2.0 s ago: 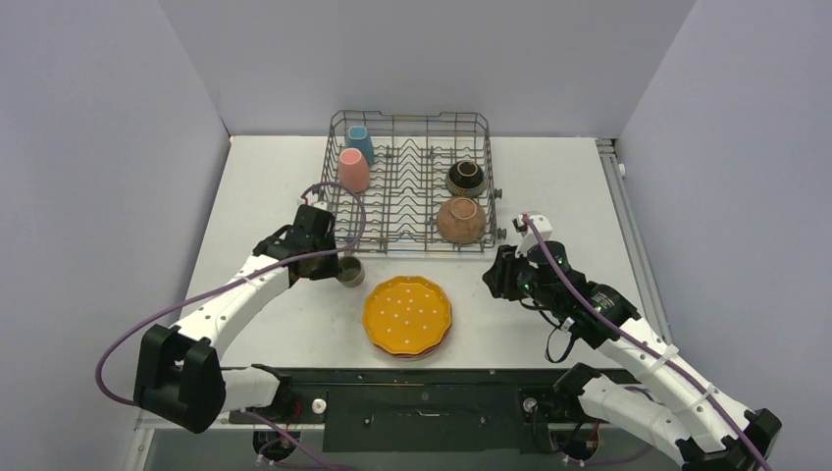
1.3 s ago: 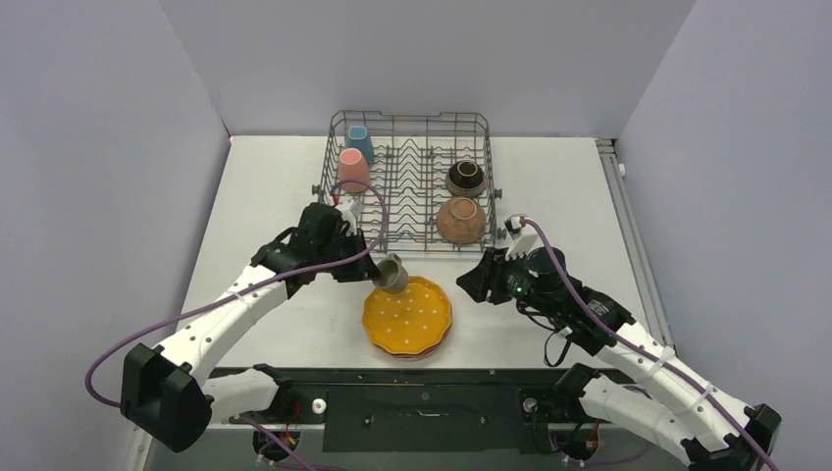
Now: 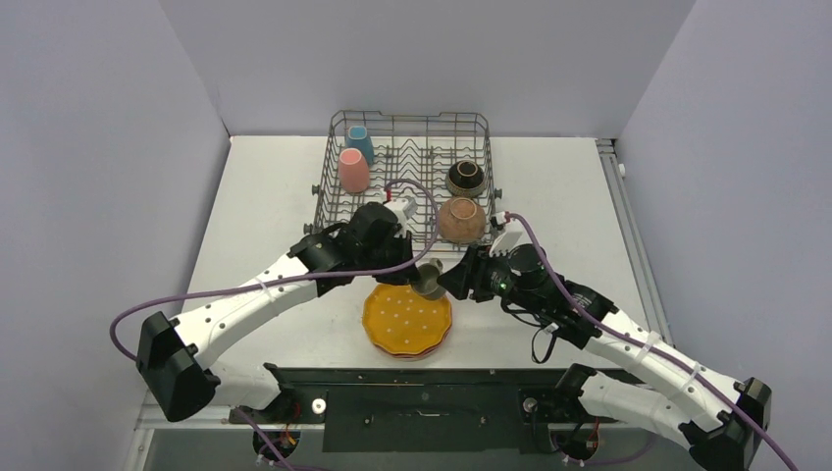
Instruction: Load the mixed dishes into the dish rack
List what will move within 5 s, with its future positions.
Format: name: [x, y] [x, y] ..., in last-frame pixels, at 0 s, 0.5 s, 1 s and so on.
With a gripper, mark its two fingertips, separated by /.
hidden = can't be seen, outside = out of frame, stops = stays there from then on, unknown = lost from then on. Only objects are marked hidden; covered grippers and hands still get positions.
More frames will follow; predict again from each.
small grey-green mug: [429, 278] [428, 283] [431, 286] [433, 290] [437, 292] [451, 289] [445, 281] [445, 273] [446, 266] stops
robot's left gripper: [417, 277]/[419, 277] [413, 278]/[415, 279] [420, 279]/[422, 280] [418, 278]/[433, 283] [415, 271]/[447, 283] [406, 269]/[440, 275] [410, 268]/[436, 269] [423, 270]/[437, 264] [430, 270]/[440, 262] [437, 271]/[441, 261] [442, 269]/[443, 258]
robot's right gripper: [439, 279]/[454, 277] [439, 282]/[454, 280] [437, 285]/[449, 283] [444, 287]/[449, 286] [450, 290]/[454, 290] [462, 288]/[466, 287] [455, 280]/[457, 280] [453, 272]/[455, 272] [454, 263]/[455, 263] [451, 257]/[451, 257] [449, 258]/[449, 258]

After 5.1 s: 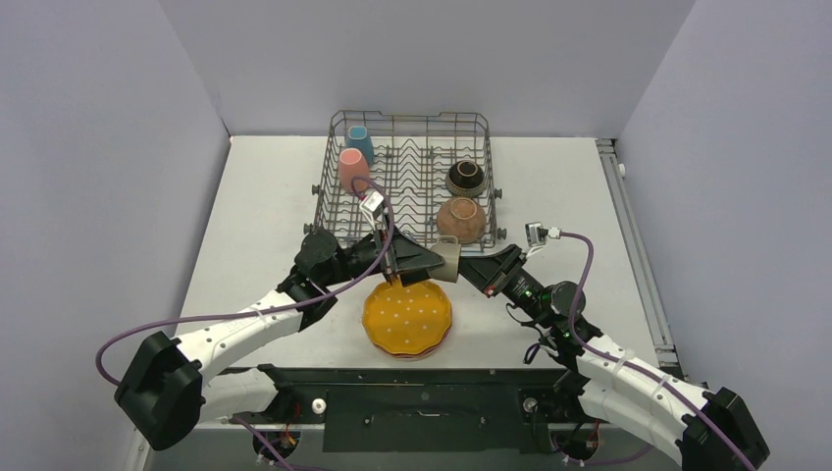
small grey-green mug: [443, 261] [443, 263] [445, 264] [444, 262] [434, 251] [414, 228] [394, 211] [378, 206] [362, 201] [353, 204] [350, 208]
robot's left gripper: [442, 269]/[443, 258] [446, 268]/[444, 257] [448, 267]/[446, 259] [448, 271]/[446, 263] [438, 258]/[438, 250] [410, 234]/[420, 229] [373, 213]/[394, 212] [352, 204]/[376, 204] [347, 200]/[370, 201] [340, 204]/[362, 204] [337, 208]/[359, 208]
robot's right gripper: [449, 258]/[449, 258] [449, 259]/[449, 259] [449, 259]/[449, 259] [454, 264]/[455, 262] [456, 273]/[459, 271] [471, 269]/[478, 265] [475, 276]/[484, 273] stops

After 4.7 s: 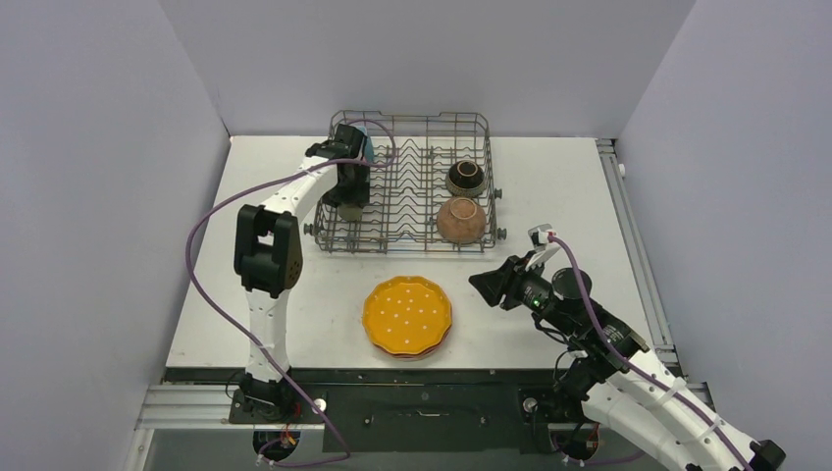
robot's left gripper: [338, 206]/[360, 207] [337, 208]/[359, 209] [334, 207]/[360, 208] [328, 207]/[363, 208] [327, 194]/[363, 196] [330, 203]/[367, 206] [334, 221]/[373, 225] [341, 264]/[378, 264] [353, 288]/[387, 283] [358, 301]/[391, 294] [365, 314]/[396, 306]
robot's right gripper: [471, 277]/[482, 274] [468, 277]/[480, 274] [466, 278]/[478, 274] [464, 278]/[476, 274] [466, 277]/[478, 274] [472, 280]/[484, 276] [467, 288]/[488, 284] [461, 294]/[487, 293] [445, 304]/[473, 304] [434, 306]/[462, 308] [429, 307]/[451, 310]

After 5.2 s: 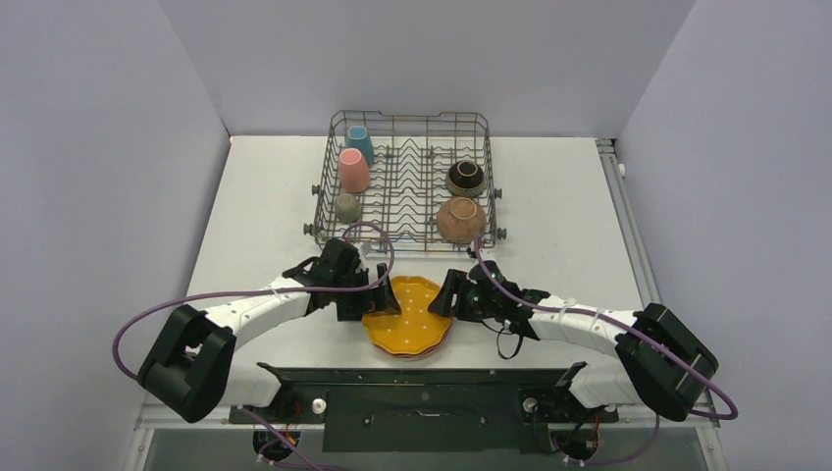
orange polka-dot plate stack: [407, 316] [406, 317] [412, 325] [422, 343] [429, 365] [429, 373] stops
robot's left gripper: [369, 317]/[400, 310] [371, 322]/[398, 315] [377, 331]/[405, 325] [384, 351]/[413, 348] [388, 379]/[419, 379] [387, 388]/[417, 392] [382, 357]/[419, 368] [378, 312]/[416, 323] [355, 283]/[393, 293] [347, 267]/[386, 279] [322, 264]/[363, 274]
robot's right gripper: [430, 308]/[448, 311] [435, 308]/[447, 311] [442, 314]/[453, 316] [450, 326]/[461, 328] [454, 340]/[465, 340] [456, 351]/[468, 350] [448, 345]/[470, 343] [465, 298]/[496, 296] [453, 248]/[484, 239] [431, 240]/[453, 219] [424, 249]/[440, 225]

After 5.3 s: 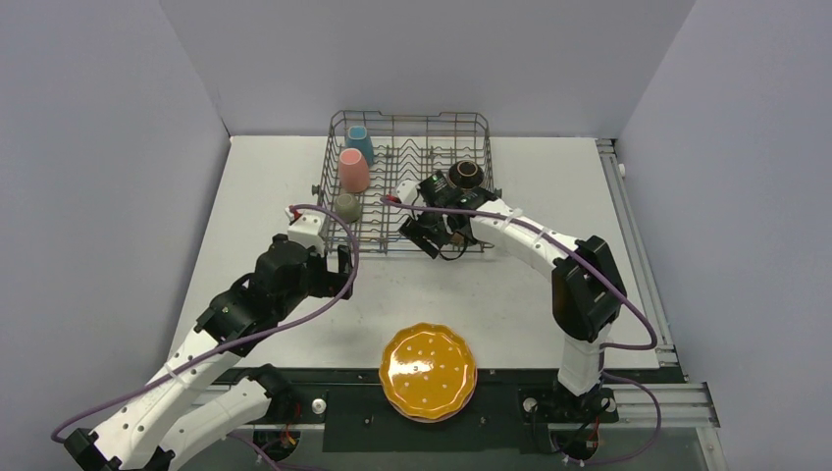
small grey-green mug: [347, 207] [347, 207] [347, 207] [347, 207] [345, 205] [338, 202] [338, 193] [340, 182] stops
wire dish rack: [407, 183] [407, 183] [407, 183] [407, 183] [406, 186] [402, 191] [400, 198] [397, 206] stops
pink mug: [354, 169] [354, 169] [354, 169] [354, 169] [353, 169] [352, 168] [361, 164] [372, 160] stops
blue mug: [360, 146] [360, 146] [360, 146] [360, 146] [363, 146] [366, 146] [380, 147] [398, 148] stops
brown bowl: [460, 220] hidden hidden hidden hidden [447, 242] [424, 251] [394, 262] [386, 265] stops
dark glazed bowl: [465, 178] [465, 178] [465, 178] [465, 178] [465, 184] [462, 197] [453, 217] [442, 238] [438, 245] stops
robot's left gripper: [313, 261]/[355, 270] [313, 262]/[355, 270] [313, 262]/[355, 270] [314, 262]/[355, 271] [315, 262]/[356, 271] [316, 263]/[357, 272] [304, 263]/[346, 268] [285, 265]/[330, 264] [271, 263]/[317, 259] stops
robot's right gripper: [427, 250]/[442, 228] [434, 256]/[447, 238] [445, 244]/[462, 227] [452, 250]/[470, 235] [452, 250]/[461, 242] [431, 264]/[437, 258] [395, 280]/[399, 276] [354, 294]/[361, 288] [352, 267]/[366, 260] [412, 208]/[431, 202] [449, 181]/[472, 176]

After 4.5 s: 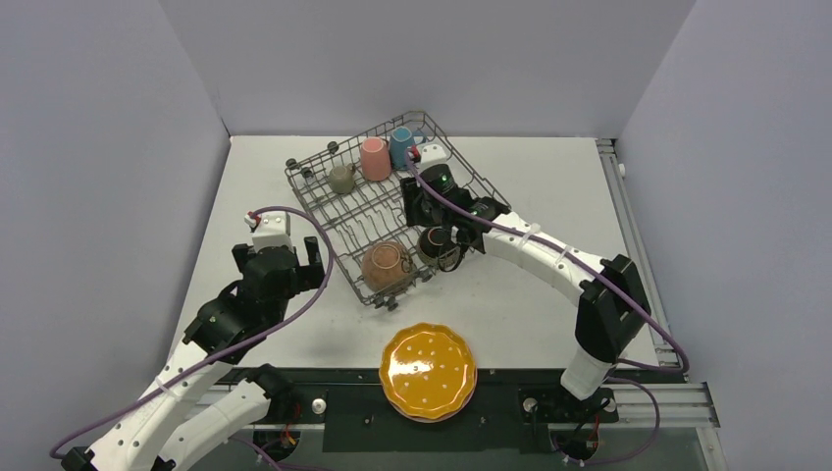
small grey-green mug: [342, 180] [342, 180] [342, 180] [342, 180] [342, 179] [347, 174] [357, 165] [367, 161] [376, 160] [379, 160] [370, 160]
wire dish rack: [397, 208] [397, 208] [397, 208] [397, 208] [397, 208] [399, 207] [403, 205] [410, 204] [421, 202] [425, 201] [418, 200]
pink mug: [374, 159] [374, 159] [374, 159] [374, 159] [375, 159] [381, 157] [392, 154] [402, 152] [412, 150] [415, 149] [406, 148]
blue mug: [404, 148] [404, 148] [404, 148] [404, 148] [405, 149] [412, 150] [425, 151] [436, 150] [445, 149] [447, 147] [438, 145]
brown bowl: [386, 265] [386, 265] [386, 265] [386, 265] [386, 265] [380, 262] [368, 257] [369, 254] [381, 253] stops
dark glazed bowl: [438, 245] [438, 245] [438, 245] [438, 245] [438, 245] [433, 248] [423, 252] [425, 252] [437, 250] stops
robot's right gripper: [407, 209]/[426, 203] [448, 183]/[471, 178] [455, 177]/[477, 173] [461, 174]/[482, 171] [469, 179]/[486, 176] [479, 194]/[482, 194] [481, 203]/[485, 202] [501, 205]/[505, 205] [507, 205]/[511, 205] [505, 198]/[509, 197] [499, 193]/[503, 192]

